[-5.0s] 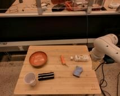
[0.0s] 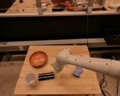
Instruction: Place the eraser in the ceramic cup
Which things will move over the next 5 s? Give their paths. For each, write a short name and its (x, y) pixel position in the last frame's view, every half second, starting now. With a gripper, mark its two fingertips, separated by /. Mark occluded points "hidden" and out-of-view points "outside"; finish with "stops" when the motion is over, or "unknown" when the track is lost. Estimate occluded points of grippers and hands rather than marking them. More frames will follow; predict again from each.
robot's right gripper: (56, 79)/(51, 67) (54, 81)/(49, 69) (53, 82)/(48, 70) (53, 82)/(48, 70) (52, 82)/(47, 70) (52, 82)/(47, 70) (51, 82)/(47, 70) stops

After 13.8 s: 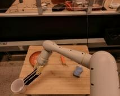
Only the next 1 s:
black striped eraser: (32, 77) (28, 79) (28, 78)
translucent plastic cup: (19, 86) (14, 89) (13, 89)
robot's right gripper: (35, 73)/(35, 72) (31, 75)/(30, 74) (31, 74)/(31, 73)

